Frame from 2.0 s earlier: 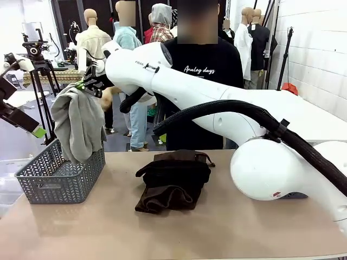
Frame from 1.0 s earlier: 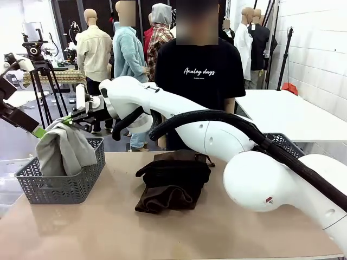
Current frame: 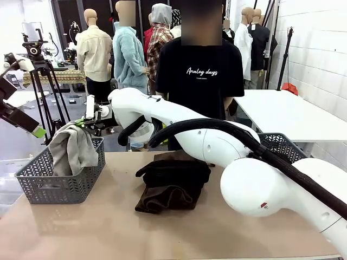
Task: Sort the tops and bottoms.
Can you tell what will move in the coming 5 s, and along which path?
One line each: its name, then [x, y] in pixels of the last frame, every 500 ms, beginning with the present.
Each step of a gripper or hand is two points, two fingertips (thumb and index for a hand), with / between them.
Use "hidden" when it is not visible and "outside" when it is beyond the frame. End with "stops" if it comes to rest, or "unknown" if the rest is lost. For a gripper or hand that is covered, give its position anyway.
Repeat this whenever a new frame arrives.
light gray garment: [73, 154] [73, 158] [65, 170] stops
robot's right gripper: [79, 121]/[79, 123] [77, 124]/[76, 131] [76, 104]/[76, 123] [79, 99]/[78, 120] [79, 99]/[77, 120] [79, 99]/[77, 120] [79, 99]/[77, 120] [79, 98]/[77, 119] [105, 75]/[94, 92] [146, 75]/[133, 89] [132, 86]/[120, 103]

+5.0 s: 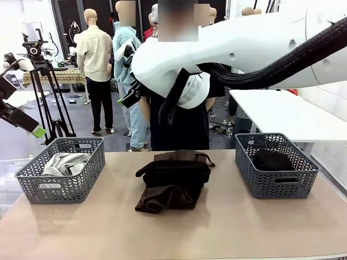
robot's left gripper: [43, 135]/[23, 124] [43, 135]/[23, 124] [43, 135]/[23, 124] [43, 135]/[23, 124] [43, 135]/[23, 124] [43, 135]/[23, 124] [43, 135]/[23, 124] [61, 139]/[44, 129] [74, 140]/[58, 130] [83, 145]/[69, 133] [126, 138]/[111, 129]
robot's right gripper: [132, 86]/[120, 103] [137, 99]/[125, 114] [181, 100]/[170, 112] [222, 98]/[208, 111] [246, 108]/[230, 119] [244, 113]/[229, 125] [255, 105]/[240, 117] stops

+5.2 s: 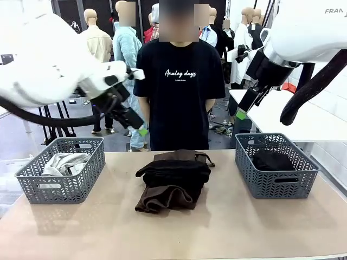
robot's left gripper: [143, 134]/[128, 126] [162, 142]/[148, 134] [164, 140]/[149, 133] [185, 145]/[167, 139] [190, 147]/[171, 143] [192, 148]/[171, 146] [195, 157]/[172, 155] [197, 159]/[175, 158] [198, 164]/[176, 162] [198, 167]/[176, 166] [192, 171]/[179, 170]

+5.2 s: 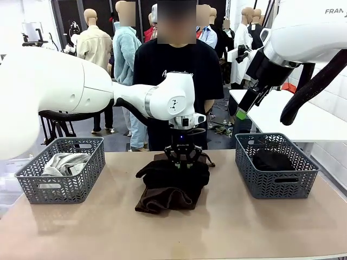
black garment: [175, 175] [175, 175] [171, 170] [164, 161] [160, 153] [133, 110] [135, 114] [137, 117] stops
robot's left gripper: [189, 171]/[181, 171] [185, 170]/[183, 170] [174, 155]/[173, 155] [155, 136]/[154, 136] [150, 120]/[149, 121] [143, 82]/[141, 82] stops

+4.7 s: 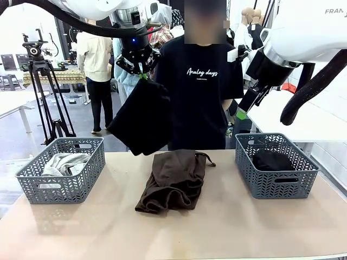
black garment: [142, 119] [140, 118] [141, 120] [142, 119] [142, 120] [140, 119] [140, 119] [141, 119] [141, 118] [152, 111] [191, 95]
hand on the right: outside outside [255, 139]/[260, 145] [269, 107]/[273, 115] [272, 116]/[279, 128] [272, 121]/[279, 133] [268, 115]/[277, 127] [263, 113]/[272, 124] [263, 111]/[271, 122] [261, 109]/[268, 120] [260, 108]/[267, 120]
robot's left gripper: [145, 82]/[144, 82] [145, 82]/[144, 82] [145, 82]/[144, 82] [145, 82]/[144, 82] [145, 82]/[144, 82] [145, 82]/[144, 82] [145, 82]/[144, 82] [145, 82]/[144, 82] [145, 82]/[144, 82] [159, 70]/[157, 70] [201, 47]/[200, 48]
robot's right gripper: [255, 105]/[240, 117] [255, 105]/[240, 117] [255, 105]/[240, 117] [255, 105]/[240, 117] [255, 105]/[240, 117] [255, 105]/[240, 117] [255, 105]/[240, 116] [296, 81]/[277, 91] [329, 73]/[306, 81] [324, 72]/[302, 81] [324, 72]/[302, 80]

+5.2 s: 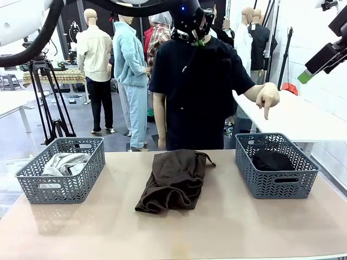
black garment: [206, 88] [230, 93] [254, 98] [273, 103] [277, 111] [279, 120] [273, 129] [264, 136] [264, 145] [262, 152] [261, 156]
hand on the right: [260, 108]/[267, 120] [254, 108]/[261, 119] [248, 107]/[255, 118] [244, 107]/[250, 117] outside outside outside outside outside outside outside
robot's left gripper: [201, 48]/[200, 48] [204, 51]/[203, 51] [252, 55]/[251, 56] [286, 63]/[285, 64] [294, 77]/[293, 78] [293, 73]/[292, 75] [272, 89]/[271, 89] [277, 107]/[276, 107] [279, 131]/[278, 132] [275, 156]/[274, 156] [276, 145]/[267, 149]

